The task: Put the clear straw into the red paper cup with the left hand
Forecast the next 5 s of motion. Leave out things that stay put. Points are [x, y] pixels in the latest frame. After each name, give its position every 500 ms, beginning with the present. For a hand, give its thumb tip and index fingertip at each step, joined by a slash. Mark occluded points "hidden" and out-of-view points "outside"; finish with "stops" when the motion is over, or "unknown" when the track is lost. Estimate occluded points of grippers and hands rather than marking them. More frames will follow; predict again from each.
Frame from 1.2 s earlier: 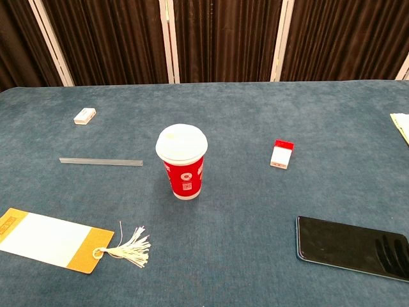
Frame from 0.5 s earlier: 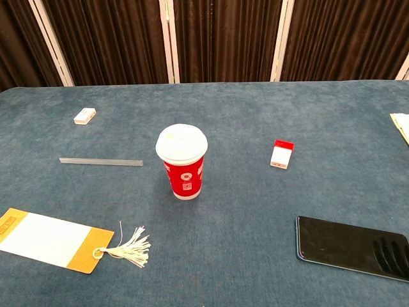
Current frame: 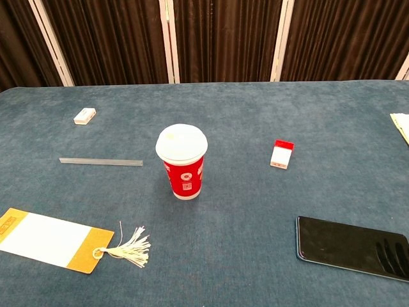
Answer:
clear straw: [101, 162] [101, 162] [101, 162] [101, 162] [101, 162] [101, 163] [102, 149] [102, 130] [125, 65] [157, 38] [177, 51]
left robot hand: outside [11, 128]/[23, 107] [49, 143]/[58, 127] [89, 159]/[95, 149] [102, 166]/[107, 156] [107, 167]/[112, 159] [107, 151]/[113, 146] [105, 132]/[112, 128] [125, 64]/[133, 61] [155, 31]/[167, 26] [175, 45]/[187, 39]

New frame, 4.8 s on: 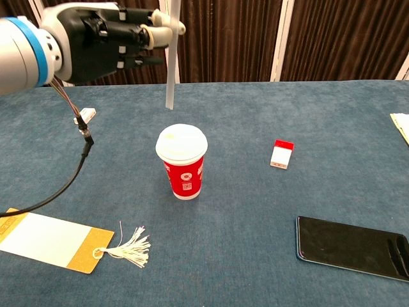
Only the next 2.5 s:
clear straw: [173, 43] [183, 62] [178, 72] [176, 84] [171, 108] [165, 132]
left robot hand: [171, 36]/[183, 29] [180, 59]/[192, 52] [177, 69]/[187, 63] [175, 81]/[186, 74] [173, 91]/[184, 82] [171, 92]/[183, 81]

